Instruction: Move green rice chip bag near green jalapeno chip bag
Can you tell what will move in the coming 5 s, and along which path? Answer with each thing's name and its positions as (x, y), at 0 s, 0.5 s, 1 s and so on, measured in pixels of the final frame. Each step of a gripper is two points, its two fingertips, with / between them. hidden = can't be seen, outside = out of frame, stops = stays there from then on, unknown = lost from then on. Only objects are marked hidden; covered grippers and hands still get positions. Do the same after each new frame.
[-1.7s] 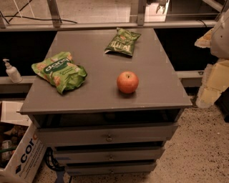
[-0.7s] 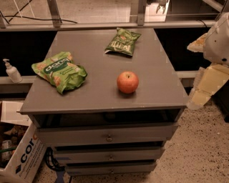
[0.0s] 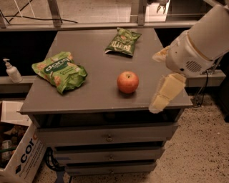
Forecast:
robot gripper: (153, 110)/(153, 58) (122, 113)/(123, 61) (108, 108)/(109, 58) (102, 100)/(104, 52) (96, 92)/(98, 46) (85, 95)/(89, 48) (79, 99)/(86, 54) (73, 101)/(85, 58) (68, 99)/(84, 58) (67, 99)/(86, 63) (69, 94)/(86, 68)

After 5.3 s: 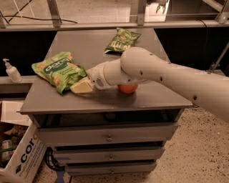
light green rice chip bag: (60, 72) (58, 71) (55, 71) (58, 68) (61, 70) (62, 71) stops
red apple: (128, 82) (129, 82) (132, 81) (133, 81) stops
robot gripper: (72, 89)/(84, 72) (76, 83)/(82, 75) (81, 77)/(82, 75) (85, 70)/(87, 68) (91, 61)/(92, 59) (95, 54)/(96, 53) (96, 53)/(97, 51) (86, 63)/(92, 56) (71, 78)/(90, 55) (60, 89)/(88, 55) (57, 91)/(85, 56)

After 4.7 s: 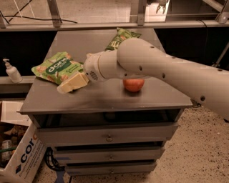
light green rice chip bag: (62, 71) (62, 71) (62, 71) (60, 71) (60, 70) (59, 69) (59, 69) (59, 69) (61, 66) (63, 59) (63, 51)
robot gripper: (59, 90)/(87, 55) (57, 92)/(84, 56) (57, 90)/(81, 59) (60, 87)/(77, 62) (61, 84)/(74, 64) (62, 82)/(73, 66) (62, 82)/(73, 66) (62, 82)/(73, 66) (64, 79)/(74, 63) (66, 72)/(77, 56) (68, 65)/(78, 48)

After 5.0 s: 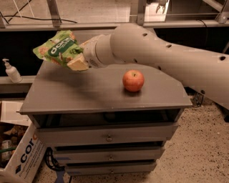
light green rice chip bag: (63, 51) (70, 46) (78, 41) (86, 41) (93, 40) (101, 38) (112, 37) (121, 37) (126, 37) (131, 37) (140, 38)
robot gripper: (68, 65)/(78, 48) (76, 60)/(84, 44) (83, 55)/(90, 39) (90, 54)/(97, 39) (97, 54)/(104, 38) (105, 52)/(111, 36) (114, 49)/(120, 34) (122, 47)/(128, 34) (127, 47)/(133, 33) (133, 47)/(138, 33) (142, 48)/(147, 34)

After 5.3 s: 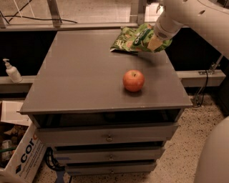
light green rice chip bag: (147, 39) (144, 47) (142, 50) (140, 50) stops
robot gripper: (149, 49)/(154, 35) (148, 54)/(153, 41) (147, 57)/(153, 43) (146, 58)/(152, 44) (146, 59)/(151, 45) (147, 63)/(158, 31) (152, 59)/(165, 26) (157, 58)/(173, 25) (155, 61)/(171, 26) (168, 64)/(178, 27) (181, 67)/(185, 28)

